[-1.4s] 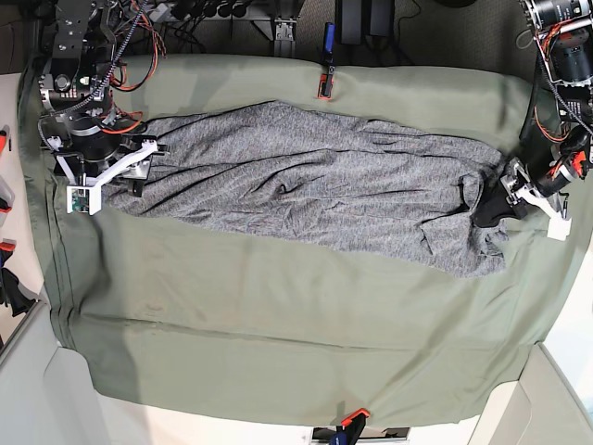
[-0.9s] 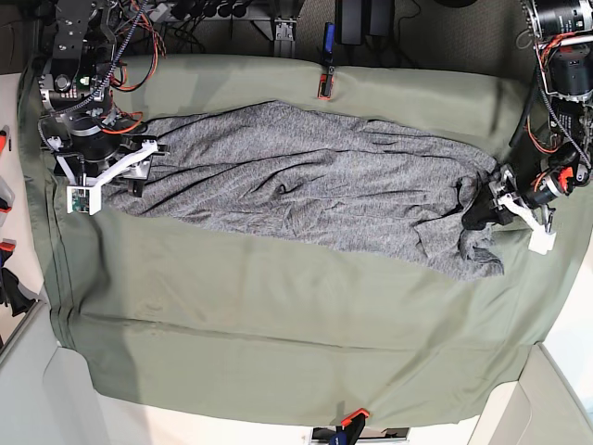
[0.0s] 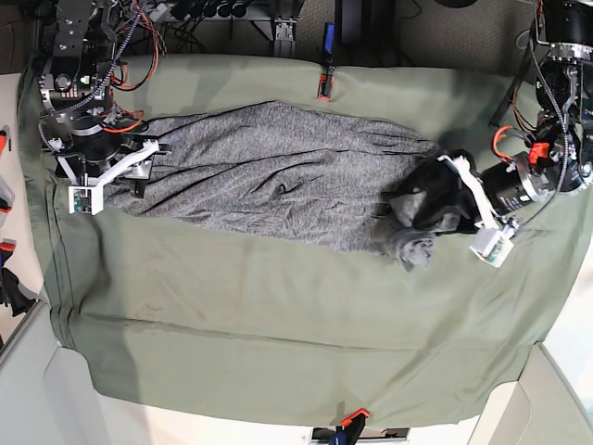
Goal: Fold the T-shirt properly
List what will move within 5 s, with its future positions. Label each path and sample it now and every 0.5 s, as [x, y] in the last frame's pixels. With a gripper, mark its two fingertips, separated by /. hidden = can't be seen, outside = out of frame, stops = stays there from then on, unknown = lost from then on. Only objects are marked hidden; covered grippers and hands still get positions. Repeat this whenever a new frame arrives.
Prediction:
grey heathered T-shirt: [280, 180] [258, 176] [257, 176] [256, 175] [256, 175] [258, 174] [263, 174] [298, 175] [313, 176] stops
robot's left gripper: [433, 233]/[429, 229] [327, 208]/[323, 203] [331, 212]/[308, 182] [339, 235]/[338, 233] [336, 204]/[335, 203] [302, 198]/[302, 197] [360, 243]/[359, 242] [455, 260]/[454, 260] [453, 229]/[452, 229] [436, 224]/[435, 223] [363, 137]/[363, 136]
robot's right gripper: [128, 208]/[93, 204] [122, 206]/[86, 201] [118, 208]/[82, 203] [75, 210]/[43, 200] [90, 196]/[59, 188] [103, 180]/[74, 172] [103, 183]/[100, 182] [223, 226]/[220, 226] [394, 201]/[357, 223] [391, 258]/[347, 288] [228, 296]/[228, 296]

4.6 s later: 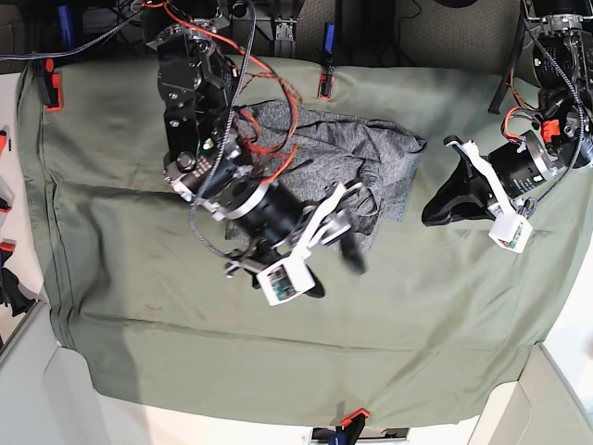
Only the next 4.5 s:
grey heathered T-shirt: [317, 174] [317, 174] [317, 177] [317, 195] [326, 219] [352, 213] stops
robot's left gripper: [433, 221]/[432, 221] [364, 134]/[363, 134] [382, 140]/[381, 140] [388, 230]/[388, 229] [347, 278]/[347, 278] [423, 271]/[422, 271] [370, 256]/[370, 255] [416, 259]/[415, 259] [427, 243]/[426, 243] [500, 214]/[499, 213]
robot's right gripper: [357, 282]/[319, 302] [232, 287]/[231, 287] [279, 253]/[279, 253] [247, 247]/[247, 247] [270, 208]/[270, 208] [319, 205]/[319, 205] [293, 250]/[293, 250] [299, 265]/[298, 265] [289, 260]/[289, 260] [231, 252]/[231, 252]

